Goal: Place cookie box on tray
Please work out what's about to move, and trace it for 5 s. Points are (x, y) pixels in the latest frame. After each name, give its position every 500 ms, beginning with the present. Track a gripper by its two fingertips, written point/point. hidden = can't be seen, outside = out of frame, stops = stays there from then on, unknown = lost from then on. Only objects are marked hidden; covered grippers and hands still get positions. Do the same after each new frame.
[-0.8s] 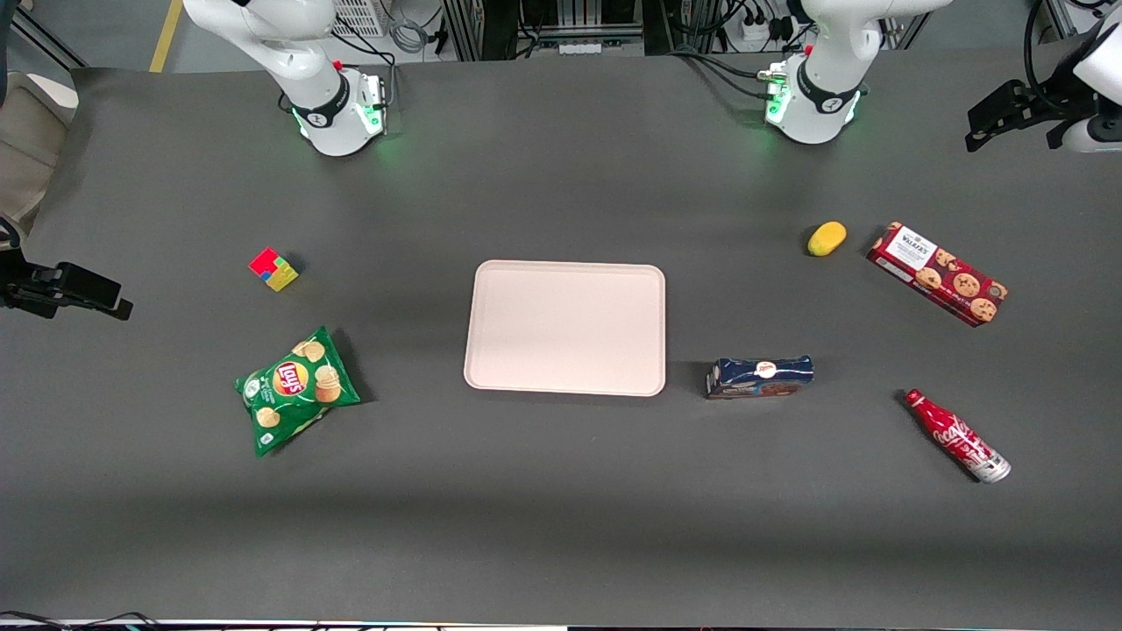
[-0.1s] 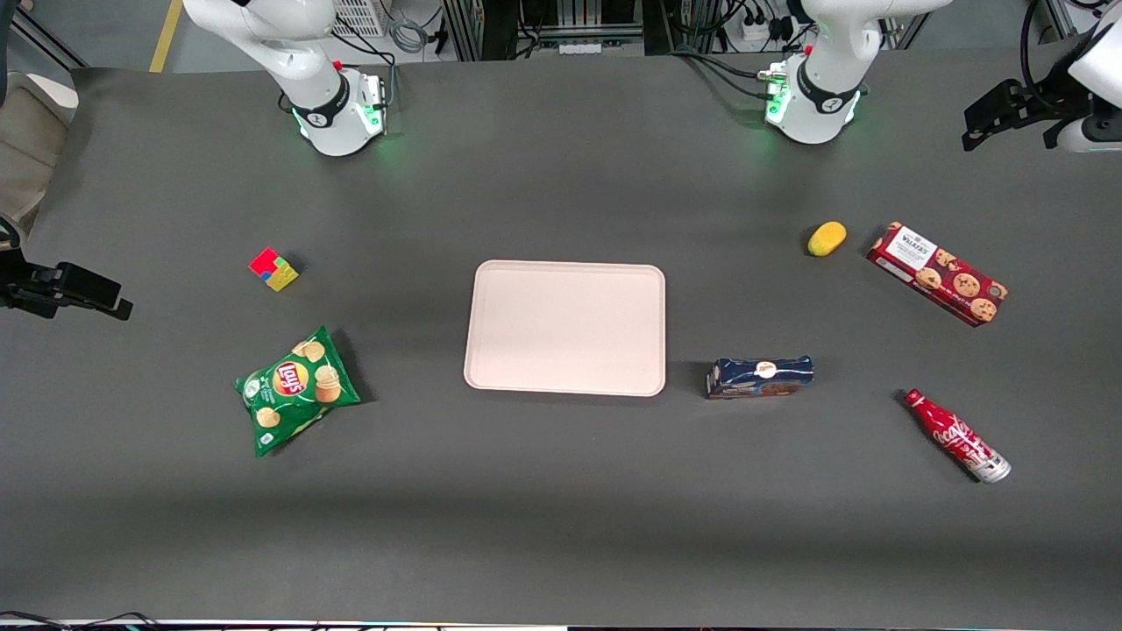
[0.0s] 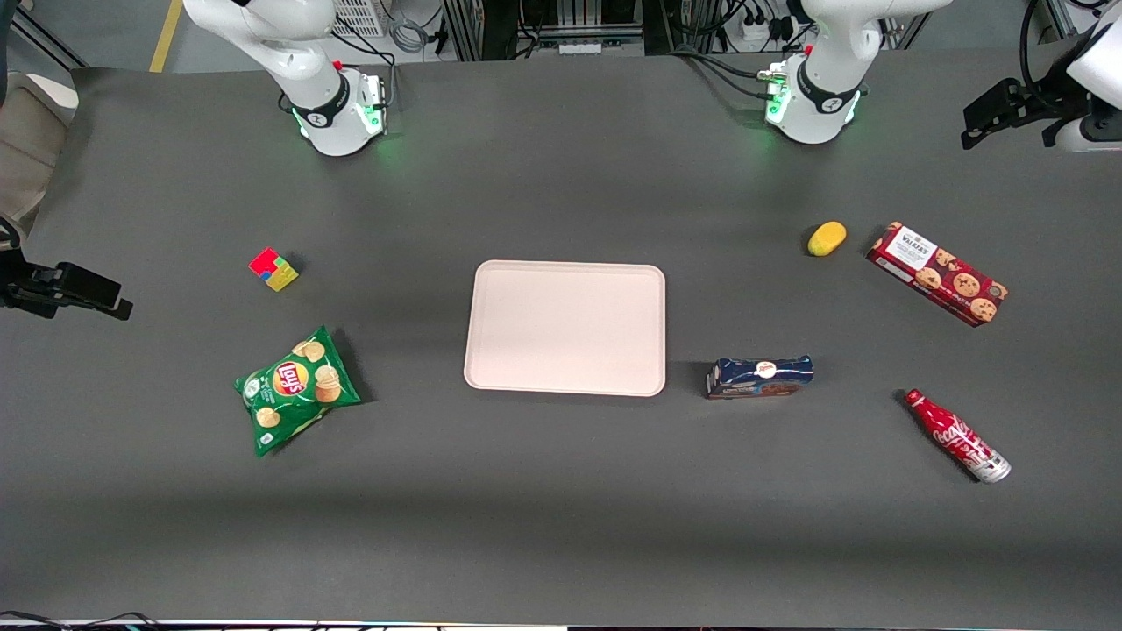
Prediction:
dark blue cookie box: (759, 377) (759, 377) (759, 377) (759, 377) (759, 377) (759, 377) (759, 377) (759, 377) (758, 382) (766, 370) (752, 285)
right gripper: (964, 147)/(962, 135) (970, 84)/(966, 72) (896, 211)/(886, 196) (833, 332)/(819, 314) (805, 392)/(797, 361) (783, 406)/(779, 365) (770, 409)/(768, 366) (764, 403)/(763, 366) (761, 397)/(764, 371) (765, 382)/(773, 359) (747, 294)/(763, 278)

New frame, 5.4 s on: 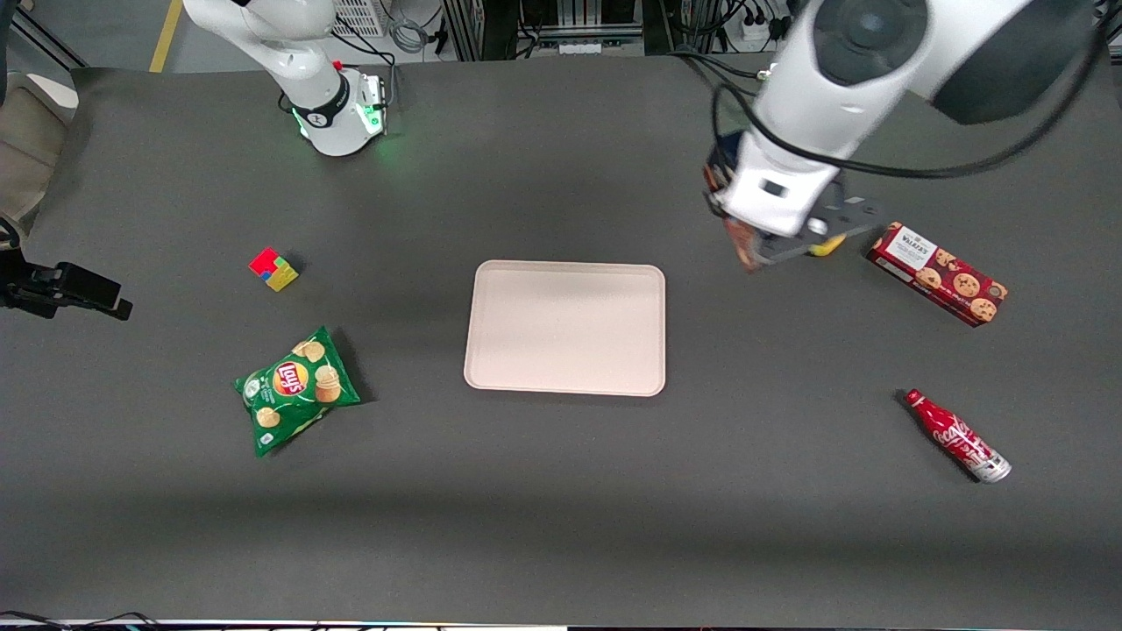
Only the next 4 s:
dark blue cookie box: (736, 203) (659, 217) (625, 265) (630, 295) (639, 315) stops
right gripper: (728, 209)/(750, 200) (647, 221)/(675, 221) (613, 269)/(639, 269) (618, 298)/(644, 298) (627, 317)/(653, 317) (626, 321)/(656, 321) (622, 313)/(663, 315) (677, 247)/(711, 252) (907, 132)/(910, 122)

